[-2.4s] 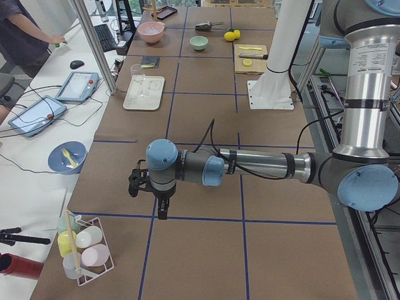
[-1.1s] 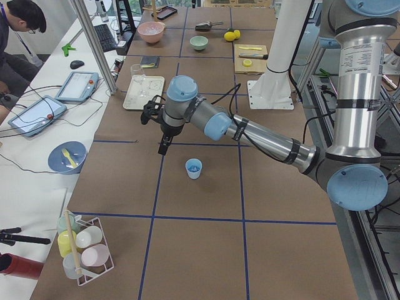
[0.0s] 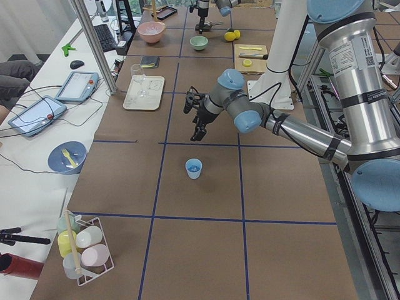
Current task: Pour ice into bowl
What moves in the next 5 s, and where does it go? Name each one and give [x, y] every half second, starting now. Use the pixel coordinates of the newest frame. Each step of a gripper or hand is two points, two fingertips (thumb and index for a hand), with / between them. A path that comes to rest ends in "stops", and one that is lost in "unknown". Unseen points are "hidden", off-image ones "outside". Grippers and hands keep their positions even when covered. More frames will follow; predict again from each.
green bowl: [199, 43] [200, 43] [202, 43] [200, 48] [197, 56] [194, 64] [195, 81] [197, 100] [202, 108] stops
hand on the right: outside outside outside outside outside outside outside [9, 68]/[12, 71] [17, 68]/[20, 72] outside outside
robot's left gripper: [192, 140]/[194, 124] [194, 142]/[196, 126] [193, 145]/[195, 129] [198, 150]/[200, 134] [205, 155]/[207, 139] [212, 160]/[212, 143] [212, 169]/[211, 154] [205, 173]/[204, 157] [202, 175]/[201, 160] [200, 177]/[199, 163] [200, 179]/[199, 165]
robot's right gripper: [202, 34]/[203, 30] [203, 41]/[204, 36] [204, 42]/[205, 40] [205, 40]/[205, 40] [199, 43]/[199, 43] [197, 61]/[197, 61] [199, 83]/[200, 82] [201, 99]/[201, 98] [207, 104]/[207, 103] [204, 106]/[205, 104] [202, 106]/[207, 99]

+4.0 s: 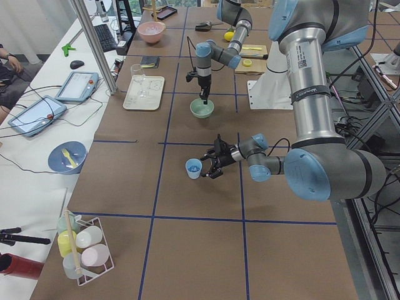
light blue cup: [194, 169] [194, 169] [194, 169] [194, 169] [192, 169] [190, 169] [181, 152] [181, 138] [184, 128] [187, 118] [192, 115]
robot's left gripper: [202, 175]/[201, 160] [200, 177]/[199, 163] [200, 179]/[199, 165] [197, 178]/[196, 163] [193, 179]/[193, 165] [189, 178]/[189, 164] [178, 159]/[180, 150] [170, 133]/[174, 125] [169, 114]/[173, 106] [181, 118]/[184, 112] [188, 118]/[191, 115]
robot's right gripper: [206, 104]/[207, 103] [204, 106]/[205, 104] [202, 106]/[207, 99] [197, 100]/[201, 93] [193, 93]/[197, 87] [193, 88]/[197, 82] [194, 84]/[198, 78] [199, 78]/[202, 72] [201, 75]/[204, 70] stops

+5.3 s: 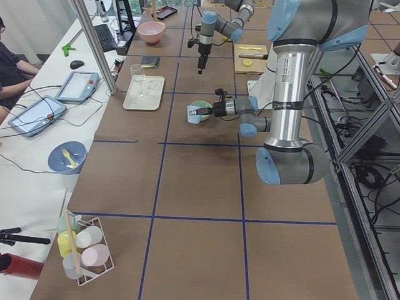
light blue cup: [194, 114] [194, 109] [195, 106] [196, 104] [196, 103] [196, 103] [197, 104] [198, 106] [198, 110] [195, 122] [196, 128]
hand on the right: outside [23, 89]/[25, 92] [18, 87]/[21, 91] [14, 84]/[18, 88] [14, 83]/[18, 87] [15, 80]/[18, 84] [17, 66]/[21, 69] [19, 51]/[23, 55] [21, 41]/[24, 44] outside outside
robot's left gripper: [190, 114]/[192, 114] [190, 106]/[192, 112] [191, 100]/[193, 109] [192, 98]/[193, 108] [192, 97]/[193, 108] [192, 97]/[192, 108] [192, 95]/[192, 107] [192, 92]/[193, 104] [193, 104]/[196, 114] [190, 115]/[195, 124] [190, 128]/[198, 132]

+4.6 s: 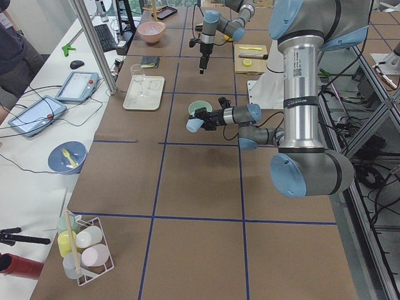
light blue cup: [195, 124] [196, 129] [197, 134] [197, 139] [196, 148] [195, 158] [195, 165] [195, 167] stops
hand on the left: outside outside outside [16, 14]/[19, 19] outside outside outside outside outside [7, 68]/[9, 72] [9, 74]/[12, 78]
hand on the right: outside outside outside [17, 12]/[21, 17] [22, 14]/[27, 18] [26, 17]/[32, 19] [30, 21]/[37, 21] [33, 26]/[40, 26] [35, 34]/[42, 35] [33, 46]/[39, 47] [24, 59]/[30, 62]
robot's left gripper: [190, 117]/[195, 125] [191, 130]/[199, 133] [193, 139]/[199, 134] [193, 147]/[196, 136] [189, 162]/[190, 150] [188, 167]/[189, 155] [191, 171]/[192, 160] [192, 173]/[193, 162] [192, 174]/[193, 163] [194, 177]/[195, 162] [196, 176]/[199, 161]

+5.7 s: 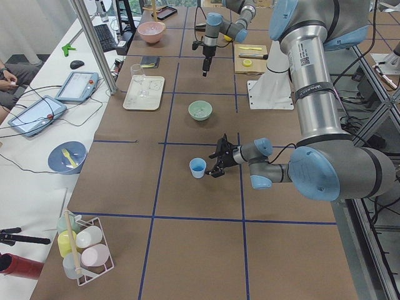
green bowl: [200, 110] [200, 110] [200, 110] [200, 110] [200, 108] [200, 106] [199, 99] [199, 77] [198, 56] [198, 41] [200, 37]
hand on the left: [12, 82]/[17, 86] [11, 80]/[16, 83] [19, 81]/[24, 84] [22, 77]/[27, 80] [16, 71]/[20, 74] [9, 64]/[12, 67] [9, 58]/[12, 61] [31, 54]/[36, 57] [54, 51]/[60, 53] [66, 49]/[74, 50] [64, 49]/[72, 51]
hand on the right: [11, 79]/[16, 82] outside outside [24, 74]/[31, 76] [28, 72]/[35, 73] [33, 70]/[40, 70] [37, 68]/[43, 68] outside outside outside outside
robot's left gripper: [206, 173]/[210, 158] [214, 162]/[218, 149] [209, 158]/[215, 145] [196, 158]/[205, 148] [186, 156]/[196, 146] [185, 156]/[195, 146] [173, 168]/[186, 158] [156, 175]/[169, 162] [159, 183]/[169, 165] [160, 187]/[170, 168] [161, 187]/[170, 168]
robot's right gripper: [205, 76]/[208, 71] [207, 80]/[209, 75] [200, 92]/[203, 85] [198, 105]/[201, 97] [199, 109]/[202, 103] [202, 106]/[202, 106] [201, 96]/[201, 96] [197, 67]/[197, 66] [196, 44]/[196, 44] [199, 40]/[199, 39] [202, 36]/[202, 35]

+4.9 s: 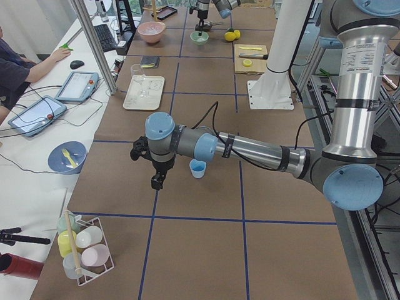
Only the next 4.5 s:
hand on the right: outside outside outside outside outside outside outside [22, 53]/[25, 54] [14, 39]/[14, 37] [6, 26]/[4, 22]
robot's left gripper: [160, 187]/[170, 168] [161, 187]/[170, 168] [160, 187]/[170, 169] [160, 187]/[170, 169] [160, 187]/[170, 169] [160, 188]/[170, 169] [159, 193]/[169, 174] [165, 208]/[172, 187] [168, 213]/[174, 191] [168, 213]/[174, 191]
robot's right gripper: [201, 36]/[201, 36] [203, 36]/[203, 36] [203, 36]/[204, 35] [202, 32]/[203, 28] [199, 17]/[198, 12] [200, 4]/outside [201, 1]/outside stops

